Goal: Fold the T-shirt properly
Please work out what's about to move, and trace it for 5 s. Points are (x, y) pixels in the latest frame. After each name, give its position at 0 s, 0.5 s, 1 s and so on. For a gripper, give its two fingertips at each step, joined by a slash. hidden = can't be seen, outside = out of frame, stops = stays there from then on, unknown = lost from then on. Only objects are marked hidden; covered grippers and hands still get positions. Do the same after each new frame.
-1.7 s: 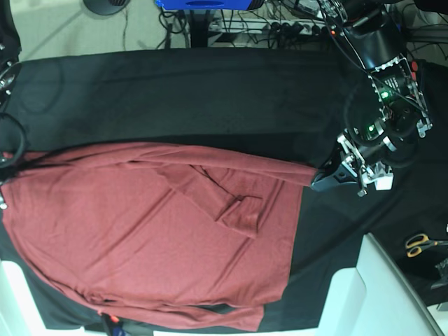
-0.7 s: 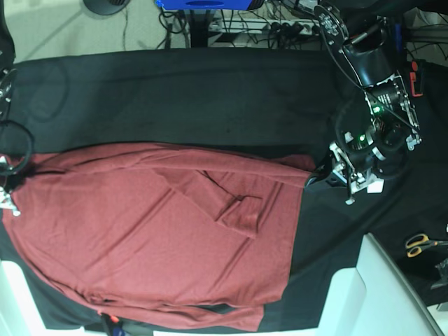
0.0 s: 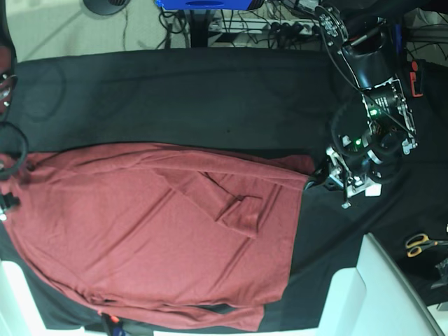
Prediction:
robot's left gripper: (311, 193)/(311, 196) (347, 168)/(338, 185) (361, 133)/(347, 145) (357, 112)/(342, 125) (356, 110)/(342, 122) (339, 128)/(332, 147) (318, 140)/(310, 161) (316, 151)/(309, 173) (300, 160)/(296, 169) (304, 165)/(301, 172) (305, 173)/(305, 174)
robot's right gripper: (13, 210)/(5, 187) outside (2, 162)/(4, 142) (6, 178)/(5, 158) (11, 164)/(11, 163) (12, 164)/(12, 163) (14, 164)/(14, 163) (14, 164)/(14, 163) (13, 164)/(13, 163) (10, 163)/(10, 162) (8, 166)/(8, 165)

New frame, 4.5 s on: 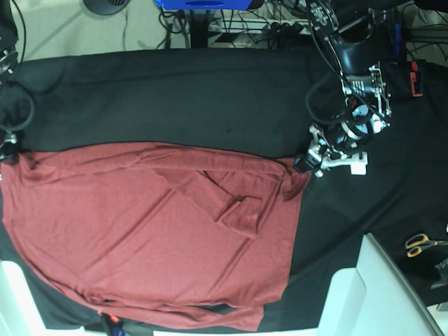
red long-sleeved T-shirt: (155, 227) (155, 227) (157, 227) (160, 226) (162, 215) (162, 195) (164, 182) (165, 169) (167, 158) (167, 155) (167, 153)
robot's left gripper: (304, 165)/(301, 172) (305, 173)/(305, 174) (312, 168)/(312, 169) (316, 165)/(316, 166) (324, 142)/(323, 143) (330, 124)/(330, 125) (334, 104)/(334, 105) (340, 97)/(339, 97) (339, 78)/(338, 79) (339, 78)/(338, 78) (350, 66)/(330, 81)
robot's right gripper: (10, 163)/(10, 162) (8, 166)/(8, 165) (1, 178)/(1, 177) outside outside outside outside outside outside outside outside

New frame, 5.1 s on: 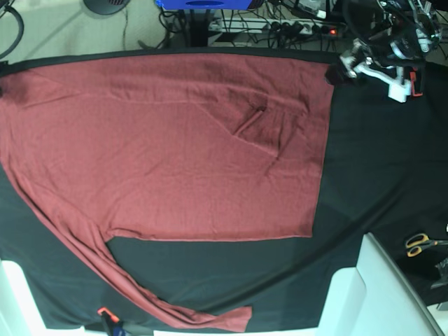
robot's left gripper: (356, 67)/(337, 82) (412, 86)/(396, 105) (414, 92)/(397, 111) (415, 100)/(398, 119) (415, 101)/(399, 120) (415, 101)/(398, 120) (415, 100)/(398, 119) (415, 100)/(398, 119) (400, 105)/(381, 122) (396, 104)/(378, 121) (396, 104)/(378, 121)
robot's right gripper: outside outside (20, 205)/(2, 201) (21, 199)/(4, 195) (36, 193)/(18, 189) (14, 190)/outside (12, 179)/outside (11, 177)/(11, 177) (12, 173)/(11, 173) (17, 153)/(17, 153) (29, 160)/(14, 157)

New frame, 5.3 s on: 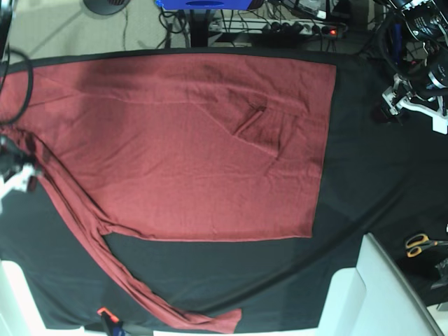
robot's left gripper: (396, 104)/(378, 121) (397, 104)/(380, 121) (398, 104)/(380, 121) (397, 126)/(376, 143) (363, 162)/(339, 176) (343, 178)/(320, 194) (313, 181)/(301, 188) (307, 175)/(306, 175) (321, 144)/(321, 145) (330, 139)/(325, 141) (353, 170)/(329, 185)
robot's right gripper: (32, 191)/(15, 187) (52, 188)/(34, 185) (53, 179)/(36, 178) (34, 191)/(34, 191) (31, 195)/(31, 195) stops

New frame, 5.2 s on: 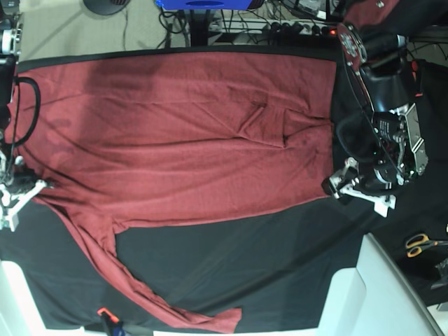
robot's left gripper: (350, 174)/(328, 192) (345, 187)/(322, 202) (330, 191)/(317, 200) (326, 197)/(325, 197) (332, 218)/(331, 218) (334, 227)/(333, 227) (326, 239)/(325, 240) (319, 240)/(318, 240) (318, 230)/(317, 230) (318, 222)/(317, 222) (314, 194)/(313, 194)
robot's right gripper: (30, 198)/(30, 198) (29, 199)/(29, 199) (29, 199)/(29, 199) (30, 199)/(29, 199) (29, 209)/(28, 209) (26, 220)/(26, 220) (22, 214)/(21, 214) (16, 211)/(15, 210) (25, 214)/(24, 214) (23, 212)/(23, 212) (27, 195)/(27, 194)

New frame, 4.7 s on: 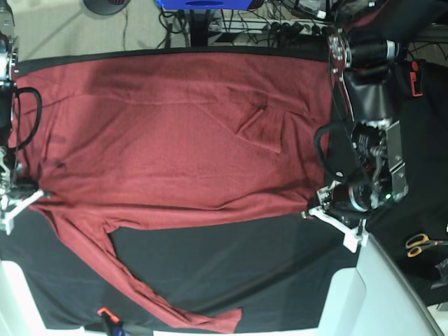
red long-sleeved T-shirt: (167, 148) (165, 146) (162, 139) (162, 137) (162, 136) (162, 135) stops
robot's left gripper: (314, 213)/(313, 214) (319, 194)/(318, 194) (325, 182)/(324, 182) (326, 176)/(325, 176) (324, 165)/(323, 165) (324, 167)/(323, 167) (324, 166)/(323, 167) (324, 166)/(323, 166) (324, 167)/(323, 167) (324, 168)/(323, 168) (325, 164)/(324, 164)
robot's right gripper: (25, 205)/(24, 205) (26, 194)/(26, 194) (12, 193)/(12, 193) (17, 186)/(16, 186) (25, 181)/(11, 177) (54, 210)/(39, 209) (47, 191)/(32, 190) (39, 193)/(39, 193) (40, 211)/(39, 211) (38, 216)/(37, 216) (21, 198)/(21, 198)

